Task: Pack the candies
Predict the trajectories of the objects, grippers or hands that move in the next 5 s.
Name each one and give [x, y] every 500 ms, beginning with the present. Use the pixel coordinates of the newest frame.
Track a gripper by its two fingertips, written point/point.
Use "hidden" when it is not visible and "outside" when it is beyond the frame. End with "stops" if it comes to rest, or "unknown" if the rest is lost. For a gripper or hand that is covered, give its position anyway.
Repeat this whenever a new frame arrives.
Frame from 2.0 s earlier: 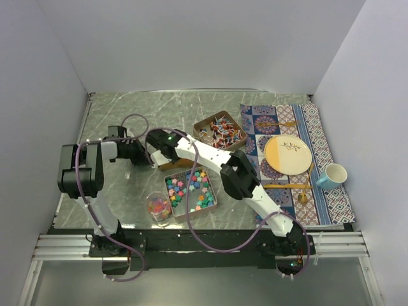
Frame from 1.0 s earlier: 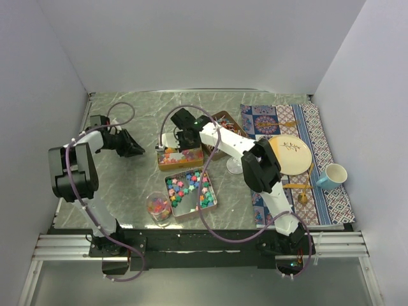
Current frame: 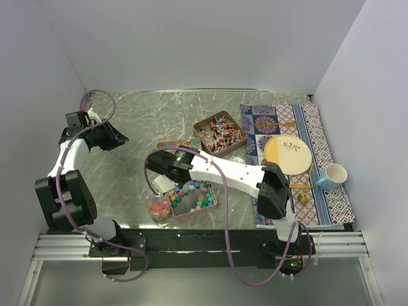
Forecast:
metal scoop: [167, 183] [159, 191] hidden hidden hidden hidden hidden hidden [218, 173] stops
robot's left gripper: [124, 142]/[128, 138] [122, 140]/[126, 136] [121, 142]/[125, 138] [118, 140]/[123, 136] [116, 139]/[122, 135] [117, 143]/[122, 138] [142, 136]/[146, 133] [137, 134]/[142, 132] [134, 133]/[139, 131] [135, 134]/[141, 131] [128, 139]/[141, 133]
robot's right gripper: [195, 163]/[194, 161] [191, 162]/[189, 161] [189, 165]/[187, 163] [189, 167]/[187, 165] [186, 161]/[185, 160] [217, 144]/[217, 142] [240, 173]/[240, 171] [235, 188]/[236, 187] [224, 194]/[233, 187] [240, 166]/[250, 156] [245, 167]/[244, 148]

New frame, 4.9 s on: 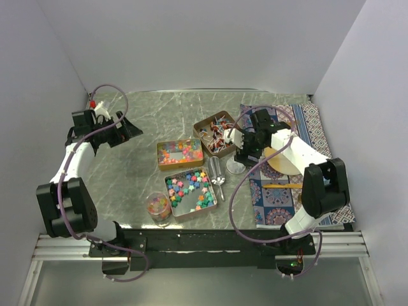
robot's left gripper: [129, 138]/[142, 131] [126, 142]/[139, 135] [125, 144]/[139, 137] [126, 146]/[139, 139] [126, 146]/[139, 139] [121, 145]/[134, 137] [122, 149]/[135, 140] stops
robot's right gripper: [245, 165]/[247, 147] [245, 170]/[239, 152] [243, 172]/[235, 155] [240, 173]/[232, 156] [239, 173]/[233, 157] [240, 169]/[237, 150] [239, 161]/[239, 145] [239, 166]/[238, 150] [240, 171]/[236, 154] [239, 173]/[233, 157] [238, 175]/[233, 158]

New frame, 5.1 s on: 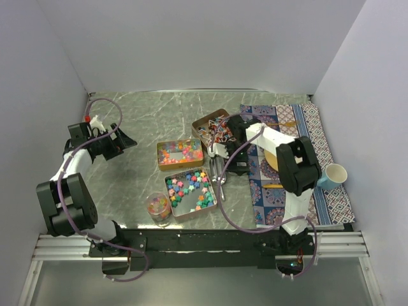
robot's left gripper: [123, 151]/[136, 142] [115, 150]/[128, 141] [95, 146]/[107, 134] [83, 145]/[94, 132] [80, 148]/[91, 134] [81, 148]/[91, 135] [82, 143]/[91, 131] [82, 141]/[91, 130] [80, 138]/[90, 128] [79, 139]/[87, 128] [78, 131]/[84, 122]
robot's right gripper: [239, 174]/[235, 158] [234, 158]/[229, 138] [180, 187]/[167, 169] [169, 212]/[154, 196] [165, 208]/[150, 192] [164, 210]/[149, 193] [163, 210]/[151, 191] [164, 208]/[153, 187] [162, 210]/[151, 190] [159, 214]/[150, 193] [160, 210]/[152, 189]

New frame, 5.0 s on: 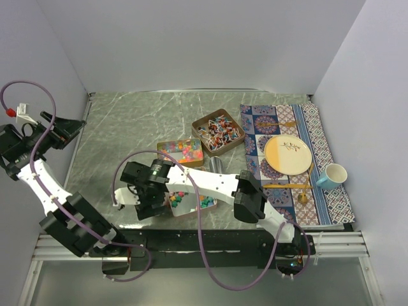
clear candy jar: [157, 202] [156, 192] [156, 191] [156, 191] [156, 188] [157, 183] stops
robot's left gripper: [78, 131]/[84, 121] [79, 132]/[86, 123] [80, 134]/[87, 125] [81, 135]/[88, 126] [89, 146]/[97, 139] [95, 150]/[95, 150] [124, 162]/[124, 162] [136, 170]/[136, 170] [146, 174]/[146, 174] stops
robot's right gripper: [160, 210]/[152, 188] [162, 200]/[157, 178] [156, 197]/[152, 175] [157, 199]/[153, 177] [157, 198]/[154, 177] [159, 191]/[158, 171] [158, 190]/[158, 171] [157, 190]/[158, 171] [155, 190]/[157, 171] [160, 192]/[161, 173] [173, 191]/[173, 172]

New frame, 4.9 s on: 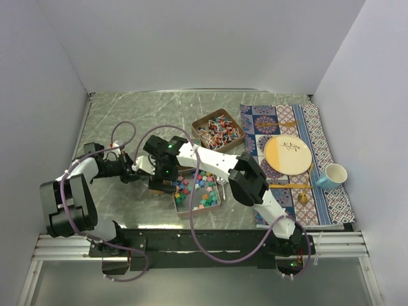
square tin of star candies: [196, 191] [197, 191] [197, 191] [197, 191] [197, 191] [197, 191] [197, 191] [197, 191] [197, 191] [197, 190] [193, 177]
robot's left gripper: [150, 174]/[150, 174] [146, 165]/[147, 164] [116, 154]/[124, 144] [107, 152]/[119, 148] [115, 170]/[126, 183] [121, 163]/[129, 178] [117, 153]/[137, 156] [129, 153]/[147, 150] [103, 139]/[121, 130] [99, 144]/[117, 134] [105, 147]/[123, 138]
robot's right gripper: [170, 192]/[171, 173] [176, 185]/[176, 163] [154, 168]/[154, 168] [165, 184]/[165, 184] [172, 170]/[173, 154] [173, 157]/[178, 137] [178, 127]/[189, 110] [183, 144]/[190, 126] [194, 176]/[194, 176] [190, 172]/[190, 172] [189, 165]/[189, 165]

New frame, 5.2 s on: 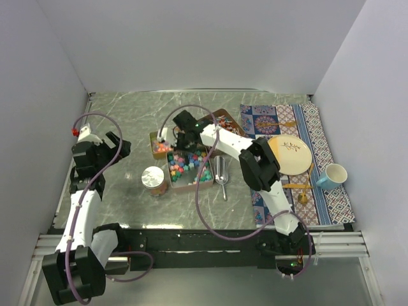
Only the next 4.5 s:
gold tin of orange and pink candies: [173, 143] [169, 133] stops
square tin of star candies: [190, 169] [185, 158] stops
clear candy jar: [154, 181] [154, 181] [154, 181] [154, 181] [156, 183] [167, 195] [169, 198] [176, 198] [188, 201] [197, 204]
round silver jar lid: [152, 176] [152, 176] [152, 176] [152, 176] [154, 178] [165, 191] [167, 193] [175, 194] [188, 196] [196, 200]
robot's left gripper: [112, 151]/[129, 142] [113, 149]/[129, 141] [109, 148]/[125, 138] [124, 168]/[124, 168] [149, 176]/[149, 176] [162, 191]/[162, 191] [149, 196]/[149, 196] [167, 200]/[167, 200] [164, 198]/[177, 186] [166, 209]/[182, 203]
robot's right gripper: [186, 152]/[186, 152] [180, 141]/[184, 127] [167, 160]/[163, 139] [174, 169]/[175, 150] [182, 148]/[190, 129] [194, 145]/[204, 126] [202, 147]/[212, 128] [204, 147]/[215, 128] [213, 148]/[223, 129] [213, 138]/[223, 119]

